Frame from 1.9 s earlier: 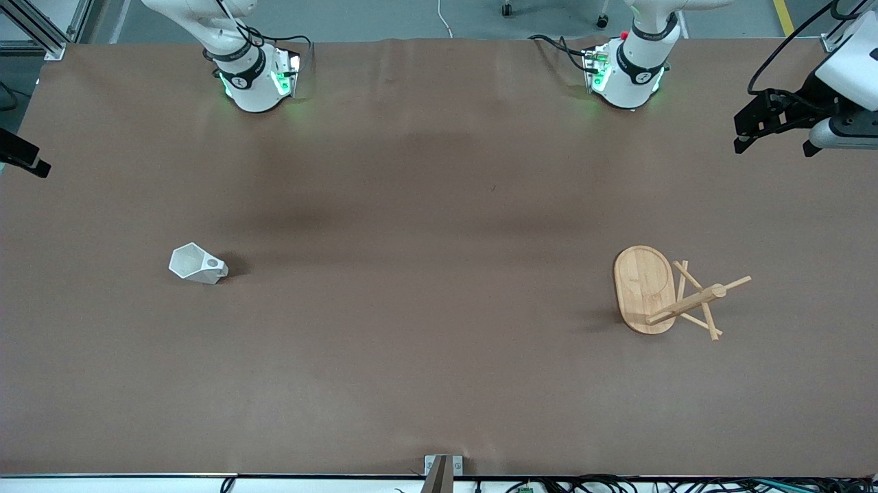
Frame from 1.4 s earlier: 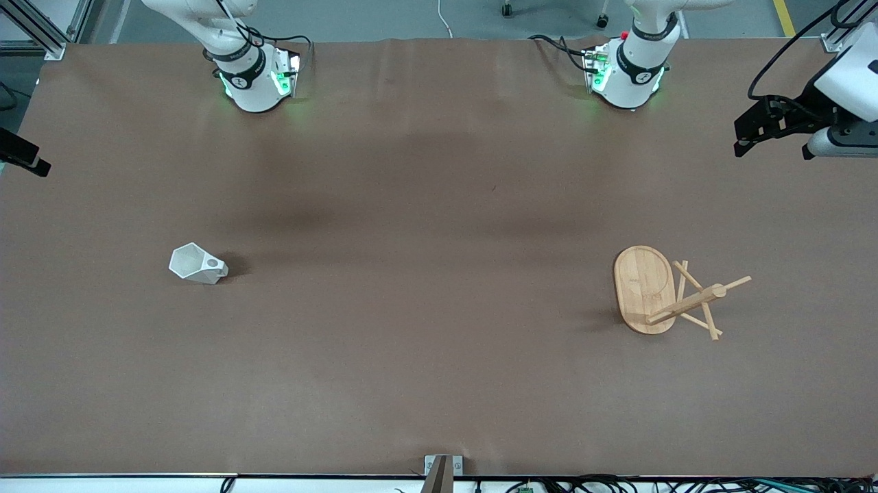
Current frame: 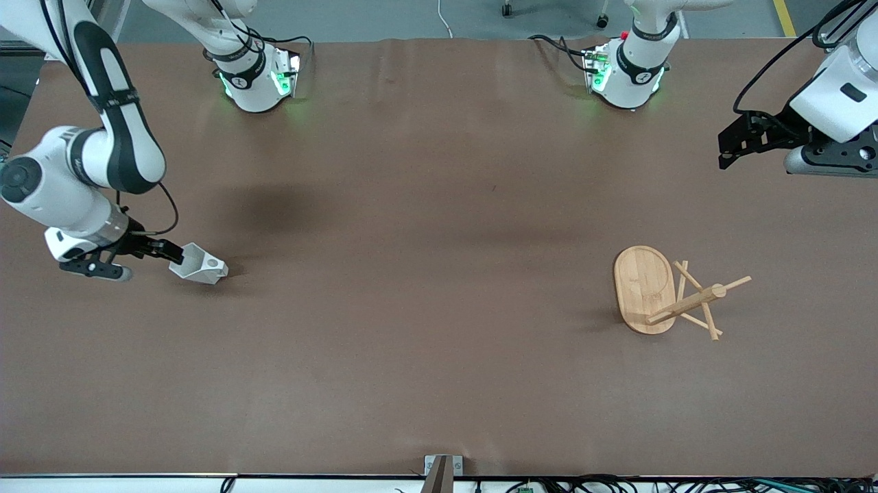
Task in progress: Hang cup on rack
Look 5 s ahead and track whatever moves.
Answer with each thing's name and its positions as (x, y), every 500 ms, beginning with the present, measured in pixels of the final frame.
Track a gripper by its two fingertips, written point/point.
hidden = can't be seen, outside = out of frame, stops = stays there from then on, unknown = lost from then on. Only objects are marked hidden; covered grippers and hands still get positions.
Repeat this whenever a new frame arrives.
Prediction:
white hexagonal cup: (198, 264) (198, 264) (198, 265) (195, 263) (196, 255) (268, 244) (345, 226) (401, 198) (409, 183) stops
robot's left gripper: (724, 164)/(786, 168) (723, 165)/(785, 169) (724, 165)/(787, 170) (727, 166)/(790, 170) (731, 159)/(793, 159) (660, 142)/(722, 152) (525, 97)/(576, 129) (457, 116)/(490, 161) (434, 135)/(457, 184) (428, 143)/(446, 192) (425, 154)/(438, 202)
robot's right gripper: (140, 254)/(176, 260) (160, 257)/(192, 262) (176, 262)/(183, 263) (178, 262)/(180, 262) (175, 257)/(176, 257) (250, 244)/(251, 244) (342, 232)/(343, 232) (392, 198)/(393, 198) (402, 182)/(403, 182) stops

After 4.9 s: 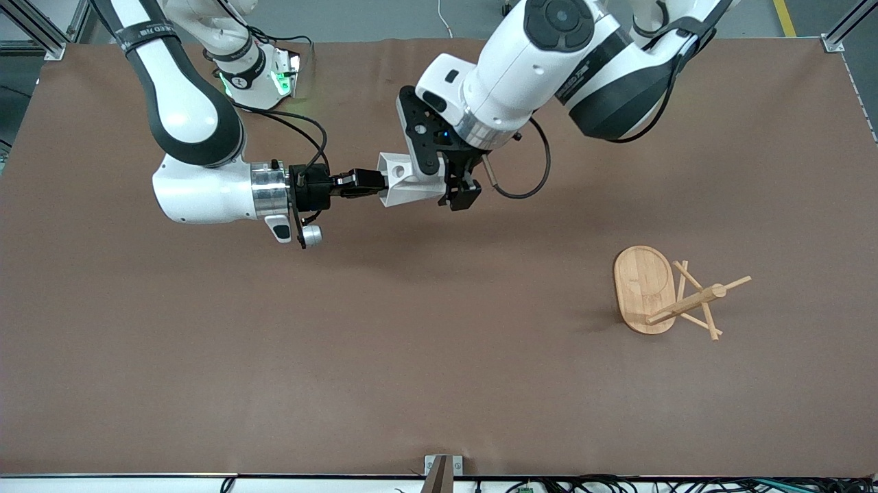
white hexagonal cup: (413, 179) (413, 179) (413, 181) (424, 192) (449, 211) (516, 242) (553, 251) (585, 253) (606, 256) (621, 257) (634, 259)
robot's left gripper: (428, 153)/(442, 201) (424, 156)/(433, 200) (425, 162)/(431, 198) (430, 168)/(440, 205) (459, 184)/(479, 220) (513, 213)/(545, 242) (543, 215)/(582, 237) (572, 226)/(613, 239) (594, 241)/(634, 245) (613, 235)/(649, 239) (615, 231)/(649, 239)
robot's right gripper: (404, 180)/(405, 180) (406, 179)/(406, 179) (405, 182)/(405, 181) (397, 181)/(403, 173) (295, 212)/(318, 209) (135, 234)/(179, 242) (25, 187)/(77, 198) (7, 162)/(62, 174) stops

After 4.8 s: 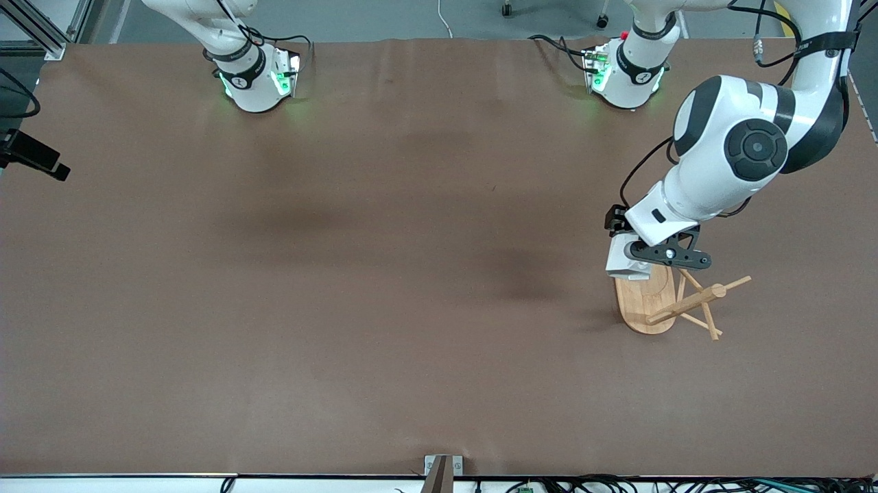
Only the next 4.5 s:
white hexagonal cup: (630, 257) (640, 261) (651, 264) (663, 270) (666, 282) (672, 293) stops
robot's left gripper: (614, 233)/(648, 239) (619, 234)/(652, 243) (644, 239)/(675, 250) (649, 245)/(681, 255) (647, 254)/(684, 265) (659, 256)/(703, 263) (698, 233)/(748, 234) (742, 191)/(803, 190) (733, 169)/(792, 167) (732, 164)/(792, 162)

